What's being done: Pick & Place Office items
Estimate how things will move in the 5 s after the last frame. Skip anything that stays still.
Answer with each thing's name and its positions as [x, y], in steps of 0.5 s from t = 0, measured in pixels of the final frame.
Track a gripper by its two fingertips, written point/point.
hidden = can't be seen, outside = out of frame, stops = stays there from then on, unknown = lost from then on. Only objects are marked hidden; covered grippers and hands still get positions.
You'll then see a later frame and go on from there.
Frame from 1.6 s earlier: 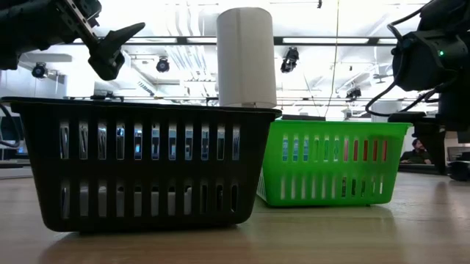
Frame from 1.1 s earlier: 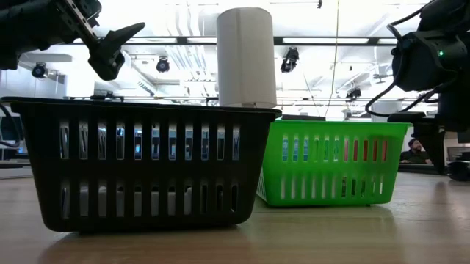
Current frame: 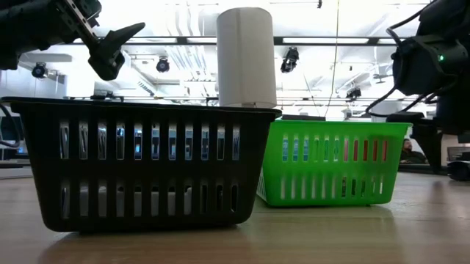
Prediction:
small black cylinder: [460, 171] [439, 165] [419, 159] [402, 154] hidden [326, 84] [308, 92] [319, 121] [330, 150] stops
robot's left gripper: [143, 23]/outside [143, 24]/outside [143, 24]/outside [143, 25]/outside [143, 25]/outside [143, 27]/outside [143, 29]/outside [143, 31]/outside [143, 33]/outside [143, 37]/outside [143, 37]/outside
robot's right gripper: [442, 174]/outside [466, 180]/[467, 180] [447, 174]/[447, 174] [390, 160]/[390, 160] [351, 123]/[351, 123] [333, 92]/[333, 92] [296, 89]/[296, 89] [301, 103]/[315, 107] [303, 76]/[320, 79] [279, 16]/[288, 19] [272, 18]/[278, 19]

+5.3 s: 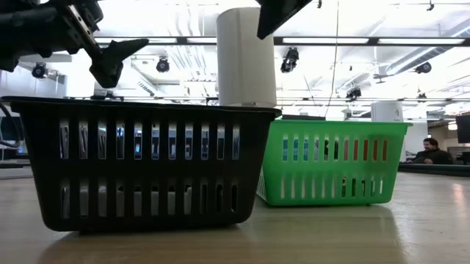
robot's left gripper: [147, 40]/outside [147, 42]/outside [151, 51]/[136, 7] [152, 53]/[139, 13] [97, 132]/[97, 88] [14, 128]/[18, 96] outside outside outside outside outside
robot's right gripper: [263, 35]/[268, 32] [307, 6]/[311, 5] [387, 45]/[389, 46] [379, 59]/[383, 63] [364, 61]/[366, 63] [366, 74]/[368, 75] [376, 98]/[378, 99] [378, 102]/[380, 102] [379, 106]/[381, 106] stops

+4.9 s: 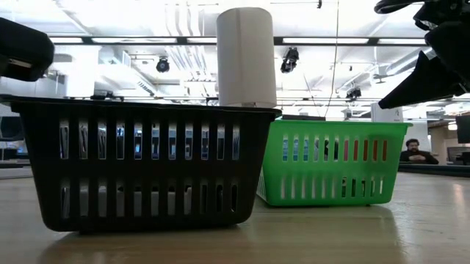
black rectangular eraser: hidden hidden hidden hidden hidden [79, 6] [163, 34] [158, 91] hidden hidden hidden
robot's left gripper: outside outside outside outside outside [120, 4]/outside [179, 39]/[164, 26] [170, 107]/[153, 97] [149, 125]/[104, 114] [7, 129]/outside outside

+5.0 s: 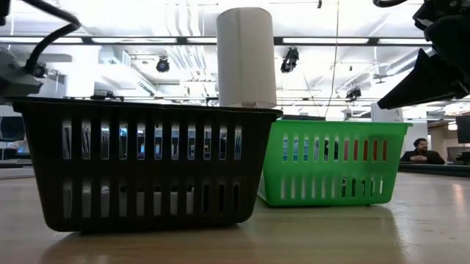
robot's left gripper: outside outside outside outside outside outside [3, 149]/outside [3, 143]/[7, 158] [4, 149]/outside [0, 148]/outside [28, 129]/outside

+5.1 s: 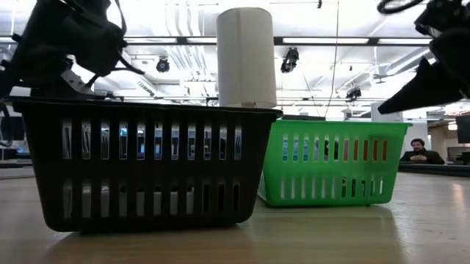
robot's left gripper: [31, 130]/outside [28, 141]/[14, 139] [73, 148]/[111, 134] [62, 148]/[98, 133] [59, 149]/[79, 132] [64, 149]/[78, 131] [63, 149]/[80, 131] [65, 149]/[81, 131] [72, 149]/[90, 132] [87, 150]/[106, 138] [78, 166]/[98, 162]
robot's right gripper: [378, 110]/[379, 110] [381, 120]/[383, 121] [375, 98]/[377, 100] [387, 111]/[388, 112] [377, 100]/[377, 100] [371, 90]/[371, 90] stops

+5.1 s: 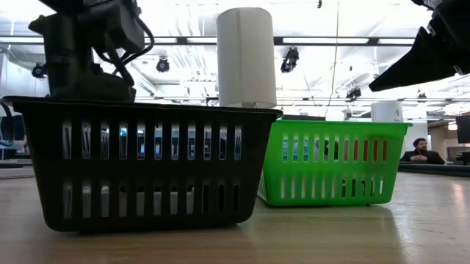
white bottle with blue label: hidden hidden hidden hidden [202, 35] [221, 22] [244, 18] [274, 51] [303, 85] hidden hidden
robot's left gripper: [77, 170]/[98, 166] [90, 178]/[115, 170] [92, 186]/[108, 185] [124, 160]/[131, 155] [221, 35]/[225, 16] [232, 26]/[232, 5] [261, 17]/outside [303, 75]/[309, 52] [303, 88]/[313, 61] [299, 88]/[306, 58] [261, 98]/[264, 65]
robot's right gripper: [369, 88]/[370, 88] [369, 87]/[370, 88] [372, 92]/[372, 92] [372, 92]/[372, 93] [371, 92]/[372, 92] [364, 90]/[365, 90] [346, 97]/[348, 97] [341, 98]/[343, 97] stops

